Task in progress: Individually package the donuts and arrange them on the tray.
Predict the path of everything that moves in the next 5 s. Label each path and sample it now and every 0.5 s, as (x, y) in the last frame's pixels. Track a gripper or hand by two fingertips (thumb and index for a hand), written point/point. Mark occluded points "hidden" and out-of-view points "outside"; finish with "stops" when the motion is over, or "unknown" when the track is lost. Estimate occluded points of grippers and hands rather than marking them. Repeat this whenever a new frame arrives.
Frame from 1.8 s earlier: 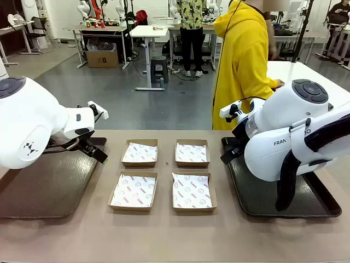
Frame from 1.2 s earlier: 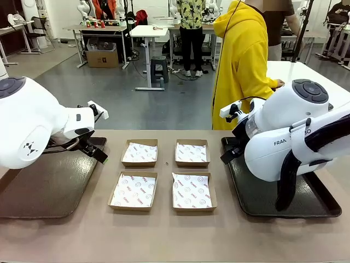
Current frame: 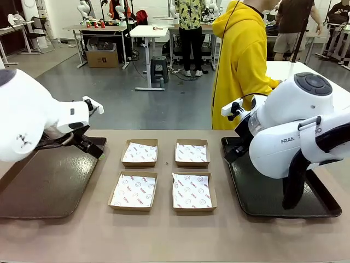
small black serving tray: hidden hidden (266, 86) (249, 88) (232, 90) (203, 91) (173, 96) (164, 106) (162, 111) (162, 114) (166, 113)
yellow frosted donut: hidden hidden (264, 78) (247, 79) (231, 80) (209, 83) (189, 89) (183, 97) (179, 100) (177, 102) (181, 101)
red frosted donut: hidden hidden (265, 84) (240, 83) (214, 82) (188, 82) (166, 86) (156, 94) (150, 98) (148, 101) (151, 100)
chocolate donut with golden sprinkles: hidden hidden hidden hidden (223, 89) (193, 90) (159, 95) (148, 104) (145, 111) (145, 115) (150, 114)
chocolate donut with pink and white sprinkles: hidden hidden hidden hidden (241, 86) (213, 90) (183, 98) (175, 107) (175, 113) (177, 115) (181, 114)
hand on the left: outside outside (272, 90)/(274, 94) (240, 89)/(240, 93) (208, 88)/(205, 92) (174, 87)/(171, 90) (146, 88)/(142, 91) (133, 97)/(130, 100) (126, 105)/(122, 108) (123, 109)/(119, 112) (127, 108)/(123, 111)
hand on the right: (282, 82)/(283, 84) (278, 77)/(280, 79) (273, 74)/(275, 76) (261, 77)/(265, 79) (250, 81)/(254, 82) (228, 87)/(232, 89) (206, 97)/(210, 100) (203, 106)/(207, 108) (201, 108)/(206, 111) (201, 110)/(206, 112) (204, 109)/(210, 112)
robot's left gripper: (101, 158)/(83, 146) (72, 156)/(57, 143) (52, 167)/(39, 150) (59, 155)/(46, 150) (34, 120)/(32, 139) outside outside outside stops
robot's right gripper: (246, 147)/(228, 160) (265, 151)/(247, 167) (276, 150)/(258, 168) (267, 154)/(249, 164) (274, 146)/(274, 132) (314, 161)/(323, 139) (334, 164)/(345, 141) stops

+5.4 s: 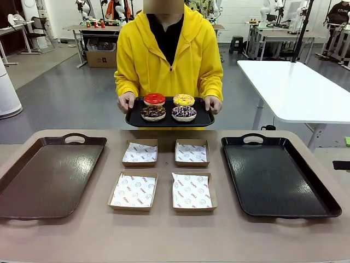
small black serving tray: (170, 112) (176, 108) (177, 106) (176, 105) (176, 105) (175, 105) (175, 104) (175, 104) (174, 104) stops
yellow frosted donut: (184, 100) (189, 98) (190, 96) (189, 95) (188, 95) (187, 95) (187, 95) (187, 95) (186, 95) (185, 95) (184, 94)
red frosted donut: (154, 100) (160, 97) (161, 95) (161, 94) (161, 94) (160, 94) (160, 94) (160, 94) (159, 94) stops
chocolate donut with golden sprinkles: (153, 113) (160, 109) (161, 106) (161, 105) (160, 105) (159, 105) (159, 104) (159, 104) (159, 104) stops
chocolate donut with pink and white sprinkles: (184, 113) (190, 110) (190, 107) (190, 105) (189, 106) (188, 105) (188, 105) (188, 105) (187, 105) (186, 105) (184, 104)
hand on the left: (131, 107)/(127, 111) (138, 104)/(135, 107) (139, 102)/(136, 104) (139, 101)/(136, 103) (139, 102)/(136, 104) (138, 101)/(135, 105) (138, 101)/(135, 105) (138, 101)/(135, 105) (138, 102)/(134, 105) stops
robot's right gripper: (334, 164)/(344, 142) (325, 157)/(332, 134) (280, 120)/(269, 97) (253, 135)/(229, 126) (255, 137)/(230, 132) (255, 137)/(230, 132) (254, 137)/(229, 132) (231, 131)/(207, 128) (217, 130)/(194, 128) (225, 140)/(203, 139) (225, 143)/(203, 141)

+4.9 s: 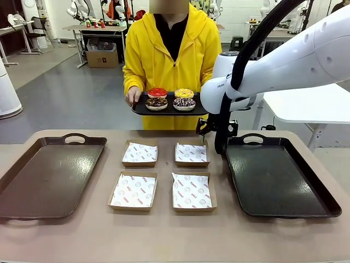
paper-lined cardboard box: (192, 153) (192, 153) (192, 153) (192, 153) (192, 153) (190, 150) (189, 147) (191, 130) (190, 117) stops
hand on the left: (136, 101)/(132, 104) (136, 100)/(132, 103) (136, 99)/(132, 102) (136, 99)/(133, 102) (137, 99)/(133, 102) (138, 99)/(134, 102) (138, 99)/(135, 102) (137, 98)/(133, 102) (136, 98)/(132, 102) (169, 94)/(175, 94) (180, 91)/(193, 90)
robot's right gripper: (225, 143)/(203, 141) (225, 143)/(203, 141) (218, 149)/(196, 147) (209, 153)/(202, 153) (208, 153)/(202, 153) (205, 153)/(205, 153) (206, 147)/(205, 147) (209, 122)/(209, 122) (208, 112)/(208, 112) stops

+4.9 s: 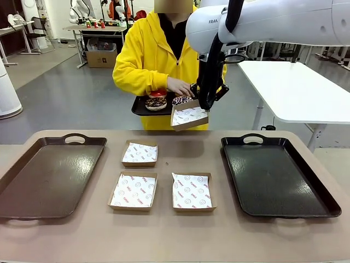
small black serving tray: (172, 103) (171, 103) (171, 104) (171, 106) (167, 107) (163, 107) (163, 107) (168, 107) (178, 105) (182, 103) (177, 102)
yellow frosted donut: (183, 92) (179, 88) (181, 100) (187, 113) (190, 113) (211, 115) (252, 128) (255, 139) stops
red frosted donut: (157, 93) (157, 93) (156, 95) (156, 97) (153, 98) (149, 98) (149, 98) (154, 97) (163, 95) (166, 93) (162, 93)
chocolate donut with golden sprinkles: (156, 104) (156, 104) (156, 106) (156, 108) (152, 109) (147, 108) (148, 107) (153, 107) (162, 105) (166, 103) (161, 102)
chocolate donut with pink and white sprinkles: (183, 103) (183, 103) (183, 105) (183, 107) (179, 108) (175, 108) (176, 107) (181, 107) (190, 105) (194, 104) (189, 103)
paper-lined cardboard box: (189, 115) (189, 115) (189, 116) (190, 116) (194, 114) (216, 116) (258, 128) (262, 140) stops
hand on the left: (181, 93)/(193, 93) (175, 89)/(188, 88) (175, 98)/(189, 100) (164, 106)/(169, 113) (131, 103)/(123, 112) (126, 104)/(122, 107) (126, 104)/(122, 107) (131, 103)/(128, 106) (141, 101)/(137, 105) (144, 100)/(141, 103) (139, 99)/(136, 102)
hand on the right: (206, 101)/(211, 104) (206, 100)/(210, 103) (206, 101)/(210, 104) (205, 103)/(209, 106) (202, 104)/(206, 107) (199, 104)/(203, 107) (200, 105)/(204, 107) (206, 105)/(209, 107) (214, 102)/(218, 105) (217, 101)/(221, 104) (213, 100)/(217, 103)
robot's left gripper: outside outside outside outside outside (12, 110)/(3, 134) (73, 108)/(52, 122) (104, 126)/(81, 133) (122, 137)/(99, 141) stops
robot's right gripper: (207, 110)/(207, 110) (207, 110)/(207, 110) (207, 110)/(207, 110) (207, 111)/(207, 111) (208, 110)/(207, 110) (237, 104)/(237, 104) (275, 124)/(275, 124) (280, 137)/(279, 137) stops

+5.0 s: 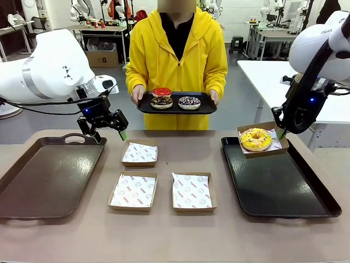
yellow frosted donut: (255, 139) (262, 144) (259, 152) (254, 152) (250, 151) (249, 151) (249, 150) (248, 149) (247, 149) stops
paper-lined cardboard box: (262, 140) (269, 144) (266, 152) (260, 153) (255, 151) (254, 151) (254, 150) (253, 149) (251, 149) stops
robot's left gripper: (124, 139)/(101, 142) (124, 140)/(101, 142) (131, 140)/(108, 141) (132, 144)/(109, 145) (132, 145)/(109, 145) (131, 145)/(109, 147) (131, 148)/(108, 150) (131, 151)/(108, 152) (133, 149)/(111, 152) (134, 152)/(112, 154) (130, 152)/(125, 152)
robot's right gripper: (280, 137)/(280, 137) (285, 140)/(284, 140) (282, 151)/(282, 151) (271, 152)/(271, 151) (270, 151)/(269, 151) (270, 150)/(270, 150) (270, 147)/(270, 147) (267, 147)/(267, 147) (266, 146)/(266, 146) (264, 147)/(264, 147) (271, 147)/(255, 144)

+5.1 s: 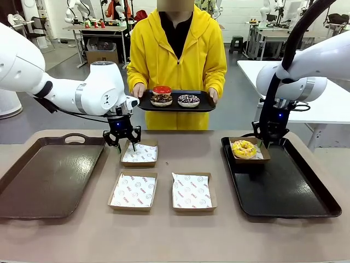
red frosted donut: (161, 91) (161, 91) (161, 91) (161, 91) (161, 91) (161, 91) (157, 84) (150, 98) (146, 118) stops
paper-lined cardboard box: (140, 153) (140, 153) (138, 154) (138, 146) (140, 128) (142, 119) stops
hand on the left: (140, 96)/(137, 100) (140, 96)/(136, 100) (139, 97)/(136, 100) (139, 96)/(135, 100) (146, 92)/(148, 92) (157, 91)/(168, 87) (154, 86)/(167, 85) (144, 97)/(162, 100) (141, 108)/(157, 111) (141, 99)/(145, 100) (133, 98)/(130, 102)
robot's left gripper: (135, 150)/(121, 152) (128, 152)/(125, 152) (126, 153)/(125, 153) (123, 149)/(123, 149) (125, 122)/(124, 122) (127, 114)/(127, 114) stops
robot's right gripper: (266, 147)/(259, 146) (272, 147)/(254, 144) (275, 145)/(253, 142) (275, 141)/(253, 133) (303, 124)/(287, 107) (333, 141)/(326, 120) (337, 155)/(334, 135) stops

